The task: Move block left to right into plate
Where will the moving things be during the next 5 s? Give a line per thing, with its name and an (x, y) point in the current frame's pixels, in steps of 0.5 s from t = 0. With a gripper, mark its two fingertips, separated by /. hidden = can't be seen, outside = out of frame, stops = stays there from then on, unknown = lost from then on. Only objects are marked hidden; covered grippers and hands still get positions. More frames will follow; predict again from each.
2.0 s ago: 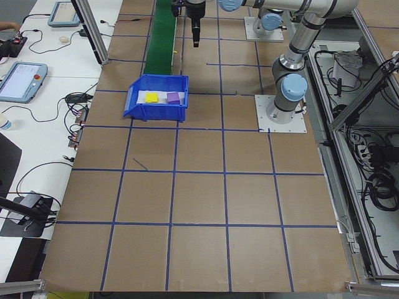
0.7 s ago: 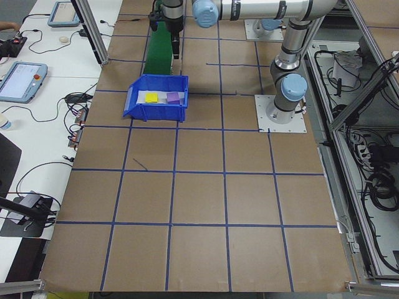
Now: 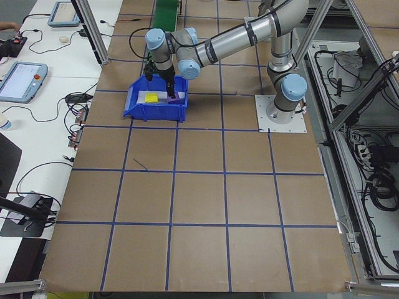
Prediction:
purple block: (173, 98) (169, 94) (165, 91) (161, 87) (161, 80) (160, 72) (160, 66) (160, 62) (160, 58) hidden hidden
robot's left gripper: (173, 97)/(173, 84) (176, 101)/(176, 95) (170, 99)/(170, 95) (160, 84)/(160, 80) (154, 63)/(154, 59) (156, 60)/(157, 53) (159, 66)/(161, 55) (155, 61)/(158, 49) (149, 80)/(150, 68) (150, 97)/(152, 85) (151, 101)/(152, 95)
robot's right gripper: outside outside outside outside outside outside (184, 4)/(186, 0) (166, 15)/(168, 13) (161, 23)/(163, 22) (160, 26)/(162, 26) (160, 28)/(163, 27)

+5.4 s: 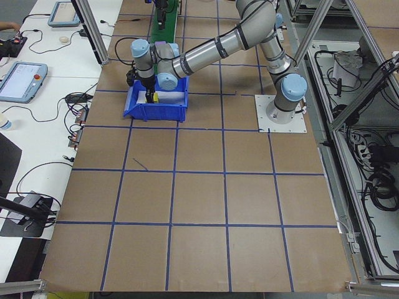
yellow block: (152, 98) (150, 86) (151, 77) (153, 70) (156, 63) (156, 63) (156, 64) (157, 64) (157, 60) (158, 57) (158, 53)
robot's left gripper: (153, 102)/(153, 98) (149, 93)/(150, 89) (155, 73)/(155, 69) (158, 64)/(159, 60) (157, 64)/(158, 60) (157, 66)/(158, 62) (156, 68)/(159, 57) (158, 60)/(160, 49) (172, 45)/(174, 34) (187, 41)/(187, 28) (196, 45)/(196, 32)
robot's right gripper: (160, 28)/(163, 28) (161, 29)/(164, 28) (161, 29)/(164, 28) (162, 30)/(165, 29) (165, 35)/(166, 34) (162, 31)/(163, 29) (167, 4)/(166, 1) outside outside outside outside

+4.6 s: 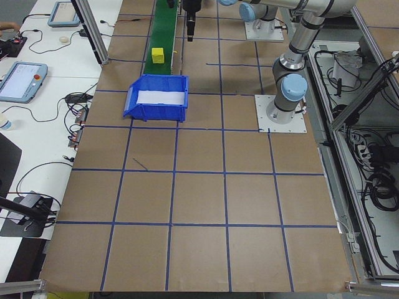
yellow block: (158, 55) (158, 51) (159, 47) (160, 44) (160, 40) (161, 37) (161, 34) (162, 30) (162, 25) (162, 14) (163, 4)
robot's left gripper: (192, 41)/(192, 28) (196, 46)/(195, 33) stops
robot's right gripper: outside outside outside (162, 7)/(164, 3) (155, 11)/(158, 10) (158, 17)/(162, 17) (159, 19)/(163, 19) (161, 21)/(165, 20) (163, 25)/(166, 23) (163, 26)/(164, 25) (171, 0)/outside

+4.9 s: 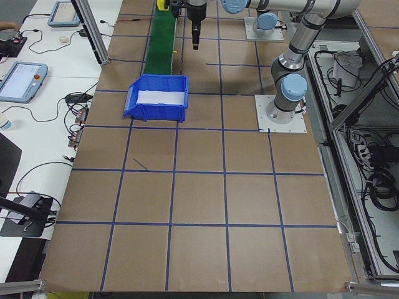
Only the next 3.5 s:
robot's right gripper: (168, 4)/(167, 1) outside outside outside outside outside outside outside

